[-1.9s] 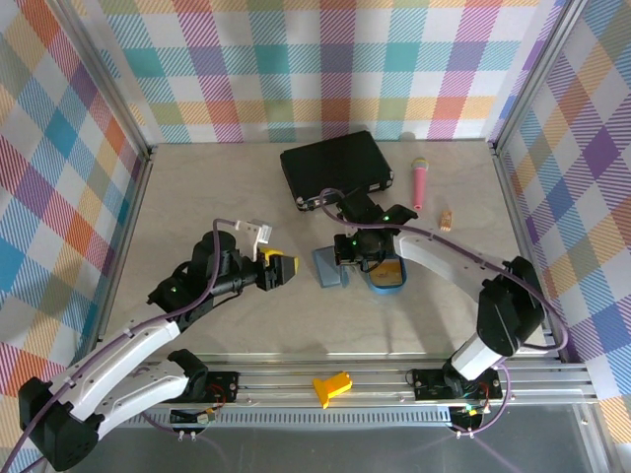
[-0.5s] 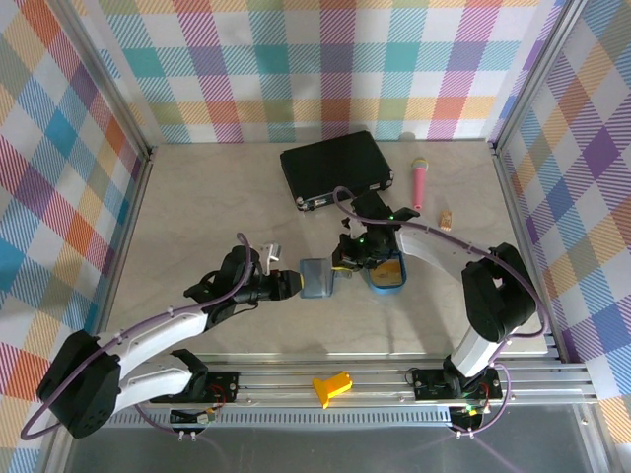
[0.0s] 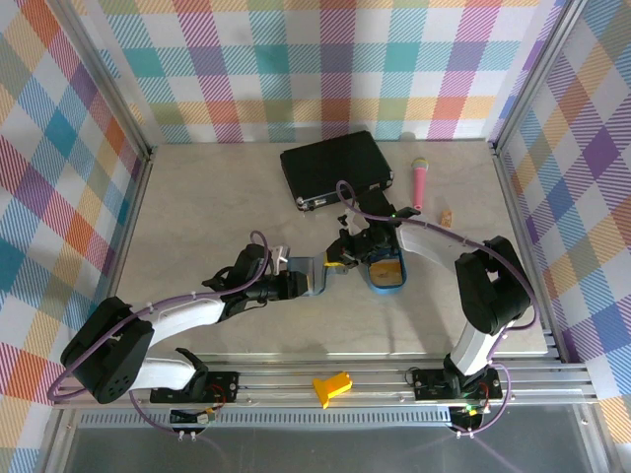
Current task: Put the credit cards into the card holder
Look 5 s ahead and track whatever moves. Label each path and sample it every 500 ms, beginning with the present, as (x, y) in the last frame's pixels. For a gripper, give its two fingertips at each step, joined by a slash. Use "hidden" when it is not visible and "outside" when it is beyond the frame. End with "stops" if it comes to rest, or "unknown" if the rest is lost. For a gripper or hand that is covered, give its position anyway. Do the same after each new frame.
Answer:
robot's left gripper: (299, 284)/(308, 283) (298, 276)/(306, 275) (297, 275)/(305, 274) (294, 280)/(301, 279) (295, 283)/(296, 283) (294, 284)/(294, 284) (293, 283)/(293, 283) (295, 284)/(295, 284) (292, 285)/(292, 285) stops
robot's right gripper: (327, 264)/(327, 264) (322, 266)/(323, 267) (319, 263)/(319, 264) (319, 269)/(320, 270) (321, 274)/(321, 274) (326, 277)/(326, 277) (333, 275)/(336, 276) (334, 272)/(345, 272) (321, 267)/(331, 265) (319, 282)/(328, 282) (321, 281)/(331, 281)

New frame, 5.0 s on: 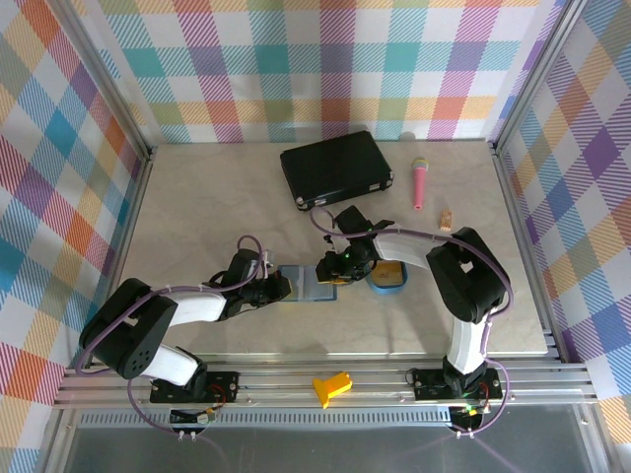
robot's left gripper: (289, 287)/(289, 287) (293, 284)/(293, 284) (291, 287)/(291, 287) (292, 288)/(293, 288) (293, 287)/(293, 287) (293, 287)/(293, 287) (291, 287)/(295, 287) (294, 281)/(298, 281) (297, 280)/(305, 280) stops
robot's right gripper: (321, 281)/(331, 280) (348, 244)/(362, 232) (379, 259)/(390, 239) (389, 273)/(392, 252) (390, 277)/(388, 254) (390, 277)/(386, 257) stops

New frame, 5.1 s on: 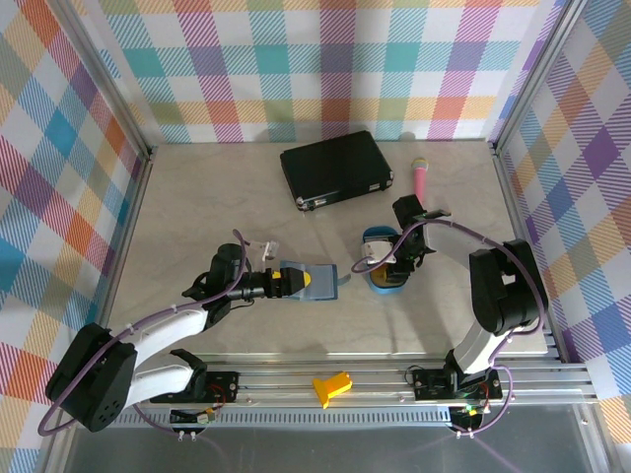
gold credit card: (385, 274) (385, 270) (385, 270) (385, 270) (384, 269) (381, 267) (380, 263) (380, 250) (371, 235) (361, 219) (351, 205)
robot's left gripper: (294, 278)/(309, 278) (293, 278)/(308, 278) (292, 278)/(307, 278) (292, 279)/(307, 278) (292, 279)/(307, 279) (292, 279)/(307, 279) (292, 278)/(307, 279) (293, 273)/(306, 274) (290, 264)/(300, 264) (290, 250)/(293, 243) (290, 248)/(292, 240)
robot's right gripper: (388, 278)/(383, 260) (385, 267)/(384, 261) (385, 262)/(385, 261) (389, 275)/(385, 256) (385, 274)/(382, 256) (382, 262)/(381, 256) (385, 261)/(385, 260) (391, 260)/(391, 260) (389, 215)/(390, 215) (371, 209)/(371, 209) (362, 203)/(363, 204)

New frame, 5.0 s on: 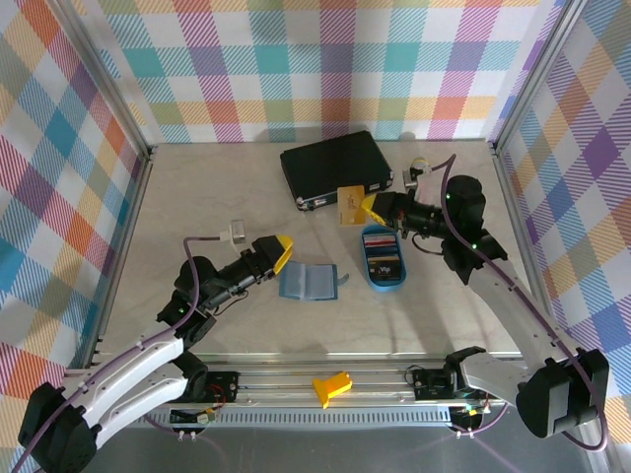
gold credit card: (351, 205) (336, 212) (331, 214) (330, 221) (329, 229) (332, 228) (336, 228) (339, 228) (333, 240) (320, 260) (319, 266)
robot's left gripper: (290, 248)/(292, 240) (308, 233)/(307, 225) (324, 231)/(323, 227) (318, 231)/(318, 230) (322, 244)/(322, 244) (328, 246)/(328, 246) (328, 243)/(328, 243) (328, 241)/(328, 241) (289, 245)/(292, 236) (279, 272)/(287, 260) (284, 270)/(291, 261)
robot's right gripper: (363, 203)/(363, 204) (348, 209)/(348, 209) (343, 211)/(343, 211) (353, 207)/(355, 215) (363, 220)/(365, 226) (350, 228)/(351, 231) (347, 227)/(348, 229) (344, 228)/(344, 228) (344, 236)/(345, 236) (325, 264)/(326, 264) (326, 267)/(326, 267)

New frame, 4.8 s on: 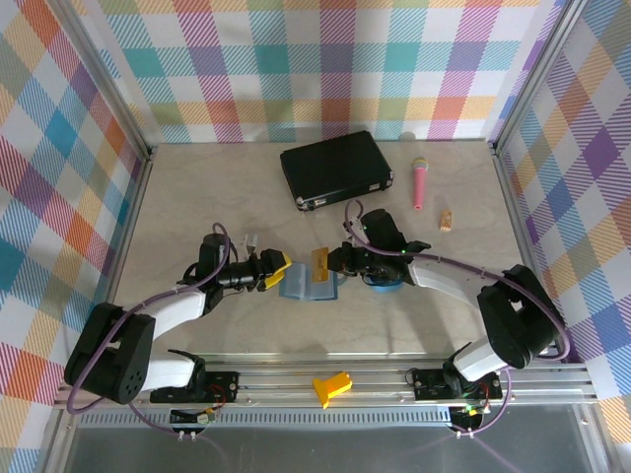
gold credit card: (319, 265) (319, 267) (317, 270) (315, 274) (312, 276) (312, 277) (310, 279) stops
robot's left gripper: (282, 272)/(290, 262) (282, 275)/(289, 267) (278, 280)/(286, 273) (278, 284)/(286, 277) stops
robot's right gripper: (326, 266)/(326, 266) (325, 268)/(325, 268) (321, 271)/(322, 271) (321, 275)/(321, 275) (318, 276)/(318, 276) (317, 277)/(317, 277) (317, 280)/(317, 280) (314, 281)/(315, 281) stops

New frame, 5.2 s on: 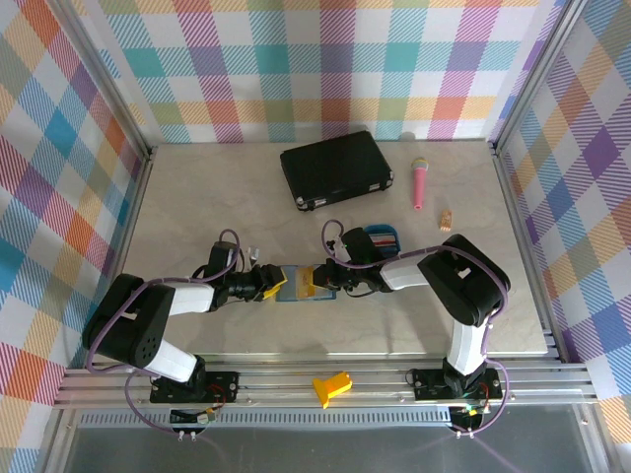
robot's right gripper: (312, 282)/(312, 282) (312, 279)/(312, 279) (311, 280)/(311, 280) (310, 282)/(310, 282) (306, 281)/(311, 283) (316, 271)/(328, 273) (310, 278)/(324, 278) (307, 280)/(321, 280) (302, 282)/(316, 282) stops

